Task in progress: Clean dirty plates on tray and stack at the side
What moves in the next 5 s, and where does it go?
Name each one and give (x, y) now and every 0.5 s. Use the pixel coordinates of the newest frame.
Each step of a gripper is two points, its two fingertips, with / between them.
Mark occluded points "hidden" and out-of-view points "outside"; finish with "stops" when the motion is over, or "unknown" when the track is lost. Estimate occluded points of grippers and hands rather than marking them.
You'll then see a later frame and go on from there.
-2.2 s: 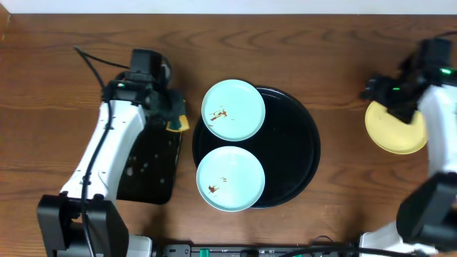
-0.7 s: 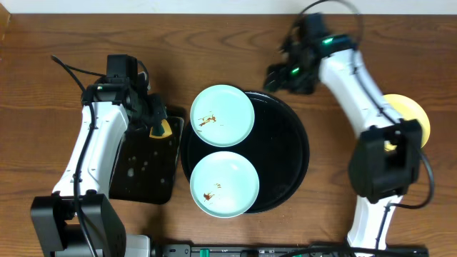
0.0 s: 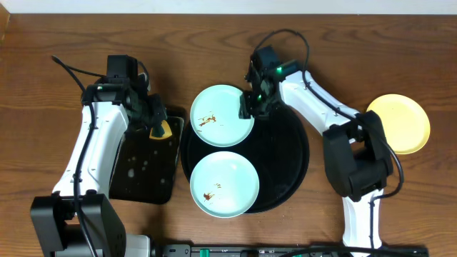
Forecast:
light green plate with sauce streak: (222, 116) (230, 117) (237, 118) (244, 119) (246, 119) stops
yellow and green sponge: (161, 126) (167, 129) (173, 131) (176, 134) (166, 142) (156, 150) (166, 133) (220, 126) (254, 120) (256, 127) (259, 129)
round black tray: (245, 152) (247, 151) (250, 150) (252, 148) stops
robot's left gripper: (158, 119)/(160, 119) (158, 119)/(160, 119) (166, 119)/(167, 118) (164, 128)/(165, 127) (154, 153)/(155, 153) (154, 147)/(155, 147) (158, 127)/(160, 126) (228, 120)/(229, 120) (261, 112)/(261, 112) (257, 124)/(258, 124) (237, 132)/(238, 132)
robot's right gripper: (240, 116)/(255, 116) (248, 123)/(248, 123) (265, 125)/(265, 125) (276, 123)/(276, 123) stops

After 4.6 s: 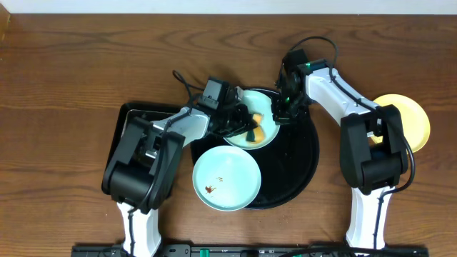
light green plate with sauce streak: (248, 119) (248, 119) (248, 119) (248, 119) (248, 119) (248, 119) (248, 122) (247, 126) (252, 124) (273, 102) (281, 88)
yellow and green sponge: (256, 129) (260, 129) (264, 129) (266, 127) (266, 124) (239, 124) (218, 121) (201, 116) (201, 113) (198, 111) (195, 107)
robot's left gripper: (254, 127)/(255, 127) (232, 131)/(233, 131) (241, 121)/(242, 120) (268, 118)/(270, 118) (264, 122)/(266, 122) (224, 119)/(226, 119) (214, 117)/(215, 117) (193, 106)/(195, 106) (197, 103)/(198, 103) (197, 103)/(198, 103) (203, 104)/(204, 104)
robot's right gripper: (278, 123)/(278, 123) (278, 123)/(278, 123) (278, 124)/(278, 124) (278, 124)/(278, 124) (279, 124)/(279, 124) (279, 124)/(279, 124) (273, 124)/(273, 124) (278, 126)/(278, 126) (283, 125)/(283, 125) (304, 95)/(304, 95) (307, 76)/(307, 76)

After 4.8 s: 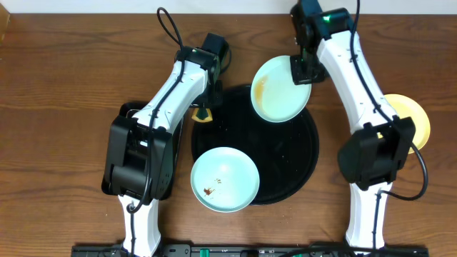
light green plate with sauce streak: (281, 89) (280, 86) (279, 83) (275, 80) (271, 78) (272, 87) (318, 74) (365, 94) (375, 113) (384, 119) (384, 119)
yellow and green sponge: (202, 113) (182, 97) (164, 85) (152, 86) (141, 86) (141, 86) (141, 86) (141, 86) (141, 86) (141, 86) (145, 85)
robot's left gripper: (202, 104)/(203, 104) (191, 100)/(193, 99) (151, 80)/(152, 80) (138, 83)/(139, 82) (139, 82)/(140, 81) (139, 82)/(140, 81) (139, 82)/(140, 81) (139, 82)/(140, 81) (139, 82)/(140, 81) (139, 82)/(140, 81) (143, 81)/(144, 80)
robot's right gripper: (310, 80)/(310, 80) (304, 78)/(304, 78) (303, 66)/(303, 66) (282, 72)/(282, 72) (286, 66)/(286, 66) (298, 66)/(298, 66) (353, 64)/(353, 64) (401, 94)/(401, 94) (407, 131)/(407, 131) (421, 147)/(421, 147) (418, 145)/(418, 145)

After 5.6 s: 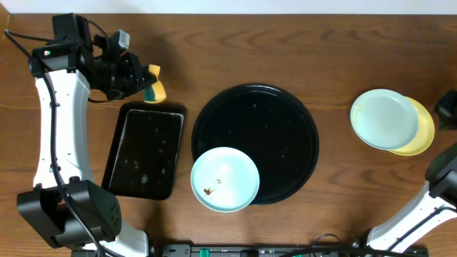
light green plate with sauce streak: (384, 119) (384, 119) (384, 119) (400, 125) (405, 126) stops
yellow and green sponge: (154, 85) (154, 85) (154, 85) (154, 85) (147, 89) (138, 114) (138, 143) (142, 157) stops
robot's left gripper: (154, 80)/(155, 79) (154, 80)/(155, 79) (154, 80)/(155, 80) (154, 80)/(155, 79) (149, 82)/(150, 81) (129, 108)/(132, 107) (139, 148)/(140, 147) stops
robot's right gripper: (441, 127)/(441, 127) (391, 128)/(391, 128) (400, 136)/(400, 136) (423, 150)/(423, 150) (395, 110)/(407, 121) (324, 84)/(339, 85) (285, 101)/(291, 100) (265, 128)/(274, 126) (248, 170)/(260, 167) (241, 181)/(255, 179) (239, 154)/(256, 149)

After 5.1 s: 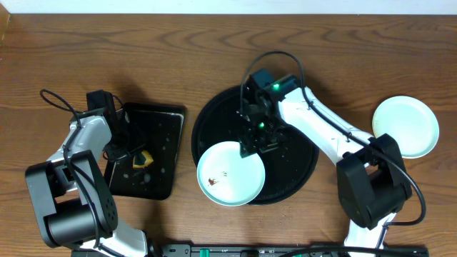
light green plate with sauce spot: (231, 173) (223, 173) (216, 173) (216, 173) (213, 174) (251, 138) (266, 133) (263, 133) (252, 141) (248, 144) (248, 144)
yellow and green sponge: (142, 157) (142, 157) (142, 157) (142, 157) (142, 157) (142, 157) (154, 153) (176, 133) (226, 130) (258, 137) (258, 145)
robot's left gripper: (139, 150)/(140, 150) (139, 150)/(140, 150) (139, 150)/(140, 150) (139, 150)/(140, 150) (139, 151)/(140, 150) (139, 151)/(141, 150) (152, 149)/(153, 148) (178, 127)/(179, 127) (242, 121)/(243, 121) (266, 130)/(267, 130) (263, 145)/(264, 145)
robot's right gripper: (243, 155)/(261, 150) (253, 166)/(270, 163) (247, 163)/(247, 163) (240, 163)/(249, 161) (240, 166)/(240, 166) (284, 140)/(284, 140) (295, 135)/(295, 135) (292, 136)/(292, 136) (279, 141)/(279, 141) stops

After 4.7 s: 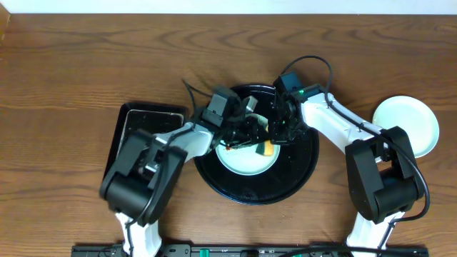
light green plate with sauce spot: (248, 144) (248, 144) (248, 144) (248, 144) (248, 145) (246, 144) (243, 147) (245, 147) (248, 145) (245, 146) (237, 149)
yellow and green sponge: (266, 142) (252, 146) (237, 144) (266, 159) (253, 161) (230, 142) (200, 130) (210, 127) (230, 125) (242, 126) (241, 131)
robot's left gripper: (269, 139)/(270, 138) (250, 144)/(251, 144) (229, 136)/(230, 136) (271, 157)/(272, 157) (251, 157)/(252, 157) (225, 136)/(226, 136) (202, 122)/(203, 122) (194, 121)/(196, 121) (237, 114)/(238, 114) (244, 122)/(245, 122) (243, 127)/(244, 126)
robot's right gripper: (278, 142)/(278, 142) (278, 143)/(278, 143) (278, 143)/(278, 143) (278, 143)/(278, 143) (279, 144)/(279, 144) (278, 144)/(278, 144) (273, 144)/(273, 144) (278, 144)/(278, 144) (281, 142)/(281, 142) (265, 139)/(276, 137) (262, 142)/(268, 142)

